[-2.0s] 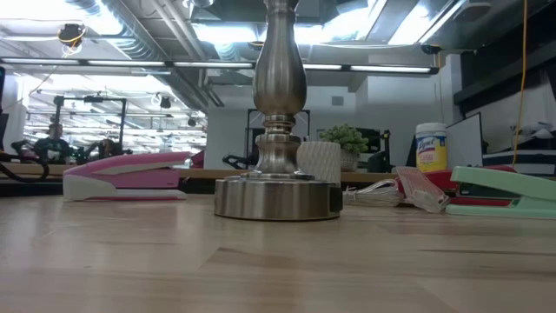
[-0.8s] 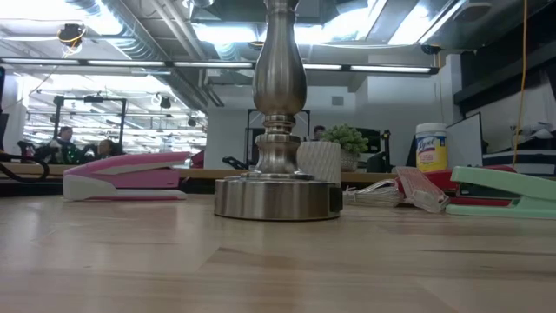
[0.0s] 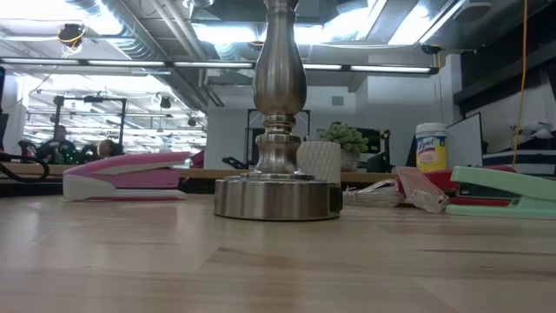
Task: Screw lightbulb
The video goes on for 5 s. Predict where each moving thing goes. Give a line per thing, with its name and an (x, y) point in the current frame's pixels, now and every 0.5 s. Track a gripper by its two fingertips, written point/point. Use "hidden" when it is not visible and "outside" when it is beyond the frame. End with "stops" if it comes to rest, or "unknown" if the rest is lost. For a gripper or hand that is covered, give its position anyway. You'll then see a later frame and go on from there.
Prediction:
white light bulb: hidden hidden hidden hidden hidden hidden hidden hidden (58, 152) (50, 180) (47, 180)

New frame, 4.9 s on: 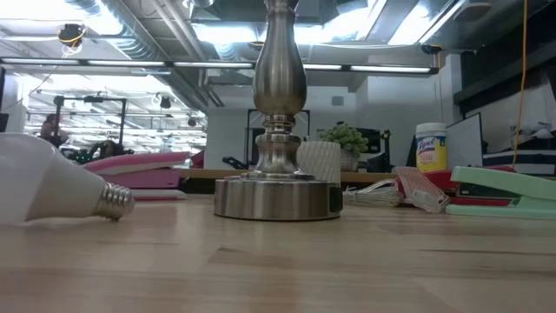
white light bulb: (45, 180) (54, 181) (56, 181) (122, 183) (173, 184) (189, 184) (194, 184) (199, 183) (187, 184) stops
robot's left gripper: outside outside outside (106, 161)/(111, 160) (110, 153)/(117, 150) (132, 193)/(153, 181) (170, 200)/(210, 185) (179, 203)/(217, 191) (162, 209)/(199, 203) (170, 206)/(203, 202) (175, 206)/(194, 204)

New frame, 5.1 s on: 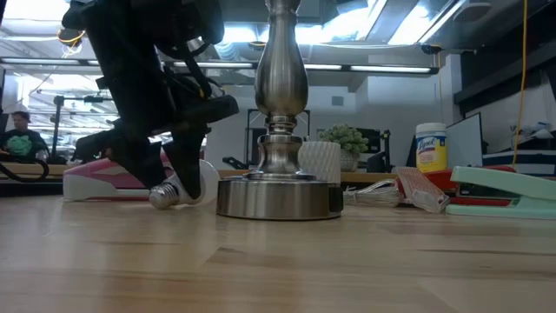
white light bulb: (188, 183) (186, 140) (189, 75) hidden hidden hidden hidden hidden hidden hidden hidden
robot's left gripper: (174, 206)/(194, 204) (175, 166)/(196, 157) (177, 82)/(193, 61) outside outside outside outside outside outside outside outside

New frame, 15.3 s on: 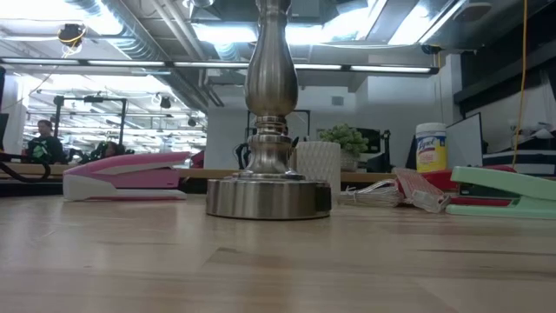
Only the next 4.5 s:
robot's right gripper: outside outside outside outside outside (371, 35)/(385, 34) (381, 100)/(394, 100) (382, 154)/(392, 152) (385, 176)/(392, 174) (383, 188)/(391, 187)

